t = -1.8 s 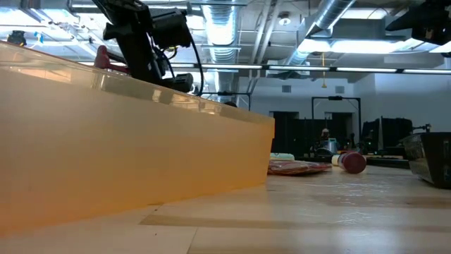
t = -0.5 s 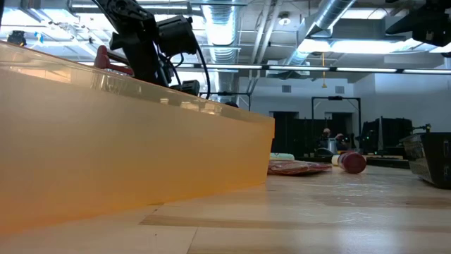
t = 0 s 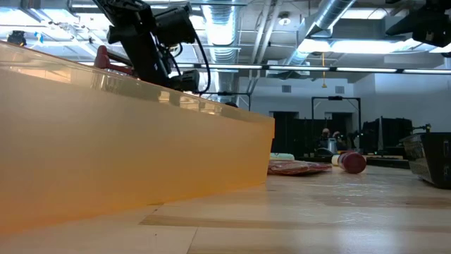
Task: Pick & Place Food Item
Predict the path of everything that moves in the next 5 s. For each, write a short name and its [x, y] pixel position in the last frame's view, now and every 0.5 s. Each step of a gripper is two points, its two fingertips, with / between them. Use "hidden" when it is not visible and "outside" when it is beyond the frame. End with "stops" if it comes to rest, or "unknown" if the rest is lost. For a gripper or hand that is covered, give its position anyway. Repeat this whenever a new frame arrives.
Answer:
red sauce bottle: [350, 162] [350, 162] [350, 162] [350, 162] [350, 162] [350, 162] [350, 162] [350, 162] [352, 162] [342, 146] [329, 125]
robot's left gripper: [165, 111]/[178, 109] [168, 74]/[181, 69] outside outside outside outside outside outside stops
robot's right gripper: [388, 7]/[388, 34] [376, 20]/[379, 43] [365, 68]/[383, 82] [363, 92]/[384, 101] [356, 124]/[371, 127] [331, 142]/[343, 144] [341, 149]/[355, 151] [337, 167]/[349, 169] [339, 167]/[347, 168] [325, 149]/[325, 149] [314, 97]/[315, 97]

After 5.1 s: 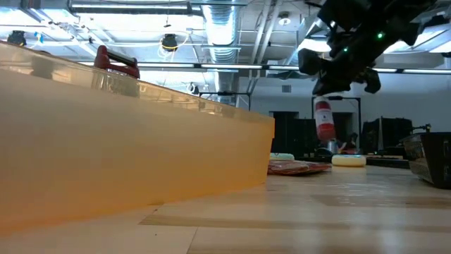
red sauce bottle: [324, 118] [283, 115] [251, 113] hidden hidden hidden hidden hidden [238, 133] stops
robot's left gripper: outside outside outside outside outside outside outside [205, 11]/outside [232, 64]/[231, 58] [241, 89]/[239, 85] [242, 96]/[240, 92]
robot's right gripper: [315, 92]/[315, 92] [277, 84]/[277, 85] [243, 81]/[243, 81] [231, 93]/[232, 93] [231, 104]/[232, 104] [227, 105]/[232, 107] [232, 68]/[238, 72] [282, 41]/[286, 48] [324, 45]/[328, 55] stops

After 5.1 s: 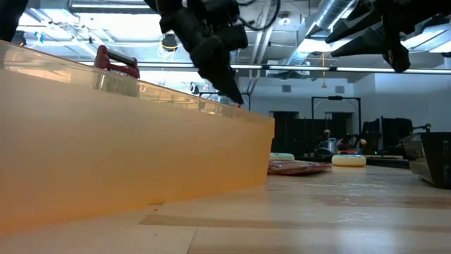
red sauce bottle: [238, 133] hidden [238, 133] hidden hidden hidden hidden hidden [219, 98] hidden hidden
robot's left gripper: [242, 102]/[240, 98] [244, 117]/[243, 115] [241, 119]/[240, 118] [243, 119]/[242, 117] [242, 120]/[242, 117] [241, 125]/[242, 122] [242, 124]/[243, 122] [241, 110]/[243, 108] [190, 62]/[193, 60] [143, 71]/[149, 70] [140, 95]/[147, 94]

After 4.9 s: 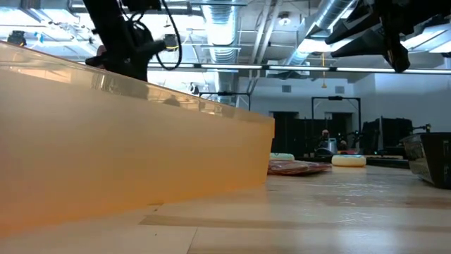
robot's left gripper: [139, 92]/[146, 91] [139, 99]/[147, 98] [145, 112]/[153, 112] [146, 112]/[154, 112] [139, 120]/[148, 119] [144, 118]/[152, 118] [142, 118]/[151, 118] [143, 118]/[153, 118] [146, 117]/[157, 116] [146, 96]/[156, 93] [173, 54]/[178, 47]

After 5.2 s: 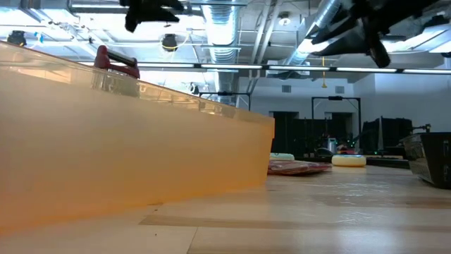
robot's left gripper: [181, 19]/[185, 9] outside outside outside outside stops
robot's right gripper: [311, 47]/[316, 56] [291, 108]/[297, 114] [256, 123]/[262, 127] [240, 134]/[240, 134] [238, 137]/[238, 137] [234, 140]/[234, 140] [235, 142]/[235, 142] [238, 144]/[238, 144] [237, 144]/[237, 144] [236, 144]/[236, 144] [233, 142]/[233, 142]

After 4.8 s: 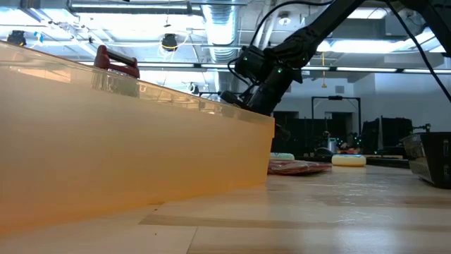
robot's right gripper: [235, 143]/[235, 143] [230, 138]/[231, 138] [235, 145]/[235, 145] [235, 150]/[235, 150] [232, 137]/[232, 137] [238, 128]/[238, 128] [237, 143]/[237, 143] [233, 152]/[233, 152] [229, 126]/[229, 126] [225, 135]/[225, 135] [218, 140]/[218, 140]

